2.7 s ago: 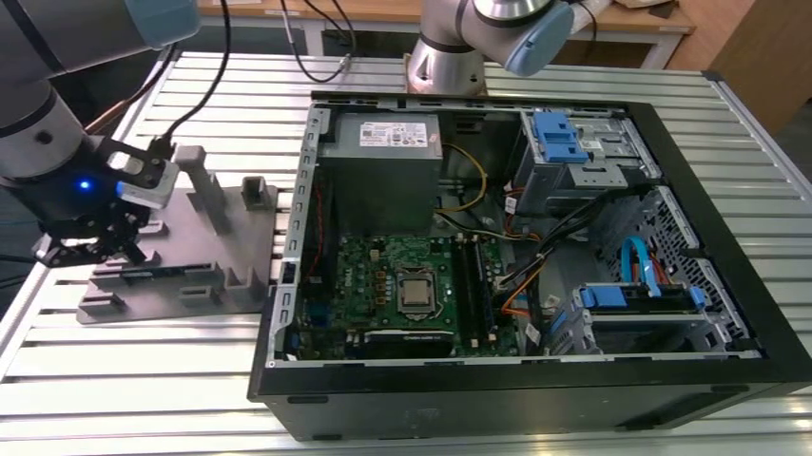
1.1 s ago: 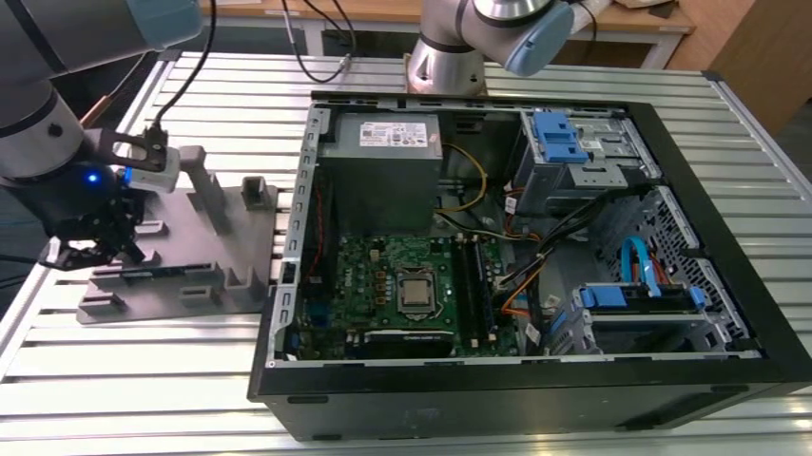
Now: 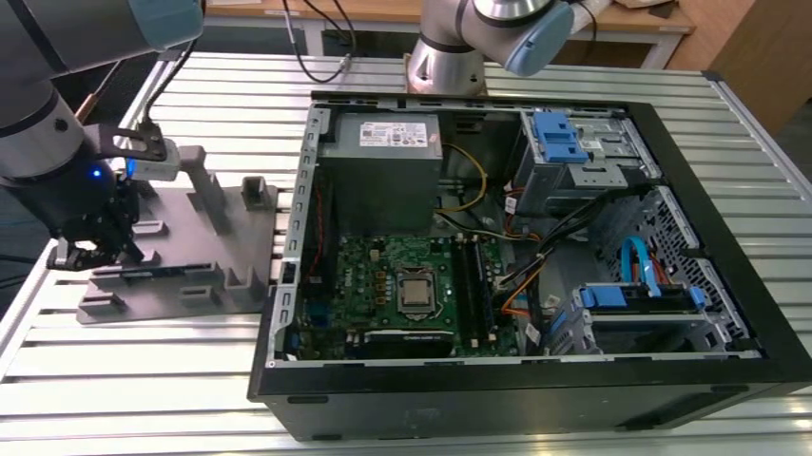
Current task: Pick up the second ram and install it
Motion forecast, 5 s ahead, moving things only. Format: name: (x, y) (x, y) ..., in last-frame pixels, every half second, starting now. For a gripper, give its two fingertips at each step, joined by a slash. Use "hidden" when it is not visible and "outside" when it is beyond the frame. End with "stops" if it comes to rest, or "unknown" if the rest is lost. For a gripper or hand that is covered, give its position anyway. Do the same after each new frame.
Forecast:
gripper: (133, 261)/(133, 261) (132, 261)/(132, 261) (132, 262)/(132, 262) (131, 262)/(131, 262) (132, 262)/(132, 262) (132, 261)/(131, 263) (134, 256)/(130, 268) (142, 258)/(138, 271) (155, 262)/(151, 274) (158, 264)/(154, 277) (160, 266)/(156, 279)

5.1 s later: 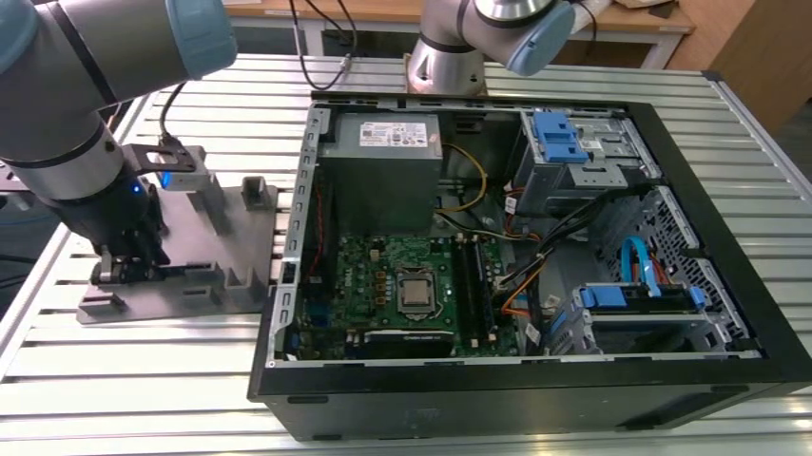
blue RAM stick: (154, 274) (154, 272) (155, 271) (155, 271) (155, 271) (154, 270) (151, 266) (148, 263) (145, 260) (140, 254) (136, 250)
gripper: (160, 266)/(156, 279) (159, 268)/(157, 276) (158, 272)/(158, 272) (158, 272)/(158, 272) (158, 272)/(158, 272) (158, 271)/(158, 272) (155, 267)/(155, 268) (152, 263)/(152, 264) (149, 260)/(149, 261) (146, 255)/(145, 256) (142, 251)/(142, 252)

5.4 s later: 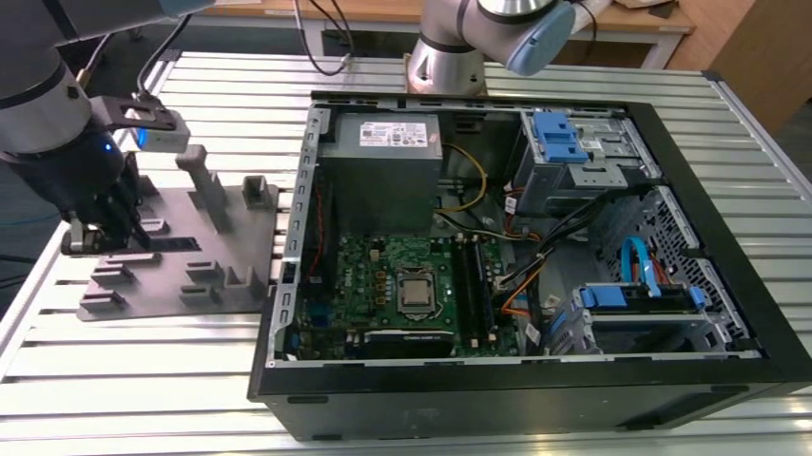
blue RAM stick: (133, 247) (129, 242) (125, 238) (121, 234) (118, 230) (114, 225) (109, 219) (105, 214) (101, 209) (97, 203) (93, 197)
gripper: (139, 247)/(139, 248) (136, 243)/(136, 244) (133, 239)/(133, 240) (129, 235)/(129, 235) (126, 230)/(126, 231) (123, 226)/(122, 227) (119, 221)/(118, 222) (114, 216)/(114, 217) (111, 211)/(110, 211) (107, 206)/(106, 206) (102, 200)/(102, 201)

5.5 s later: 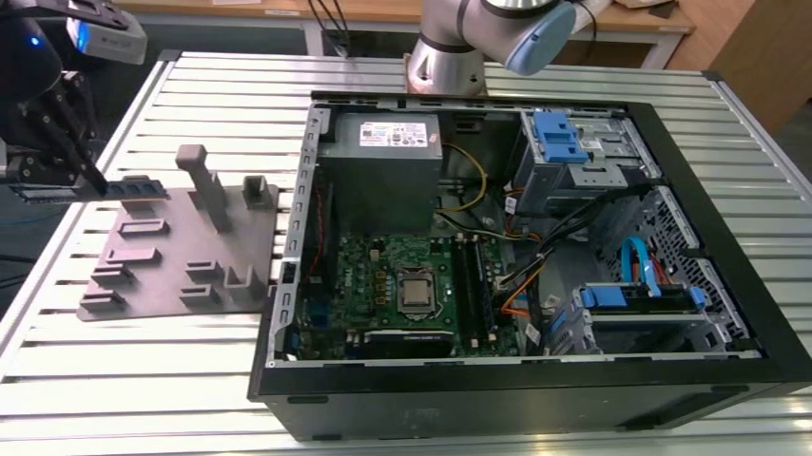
blue RAM stick: (89, 191) (85, 186) (80, 180) (76, 174) (71, 167) (65, 160) (58, 152) (52, 143) (47, 135) (40, 127) (33, 118)
gripper: (97, 194)/(97, 195) (92, 187)/(92, 188) (87, 180)/(86, 181) (82, 174)/(81, 175) (76, 167)/(76, 168) (70, 160)/(70, 161) (65, 153)/(65, 154) (59, 146)/(59, 146) (52, 137)/(52, 138) (45, 128)/(45, 128) (39, 120)/(38, 120)

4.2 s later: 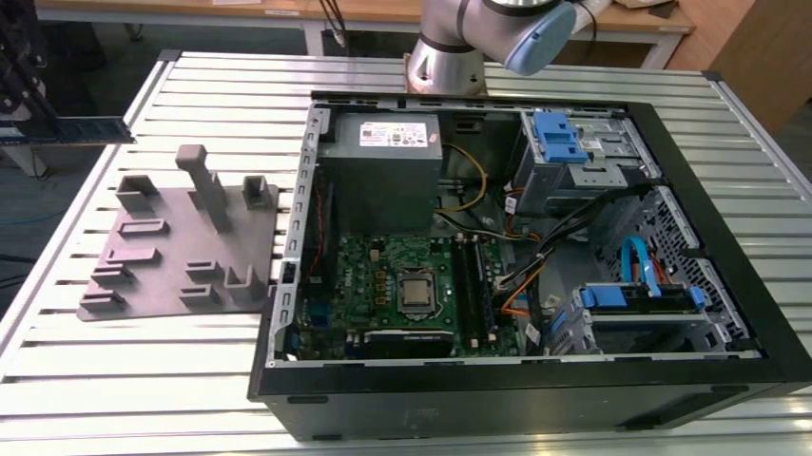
blue RAM stick: (44, 132) (37, 123) (31, 114) (26, 108) (22, 101) (38, 101) (58, 103) (77, 105) (106, 108) (136, 111) (167, 114)
gripper: (49, 133)/(49, 134) (43, 124)/(42, 125) (36, 116)/(35, 117) (29, 107)/(28, 108) (24, 101)/(24, 102) (27, 101)/(26, 102) (53, 103)/(52, 104) (85, 106)/(85, 107) (117, 110)/(116, 111) (147, 113)/(147, 114) (177, 116)/(177, 117)

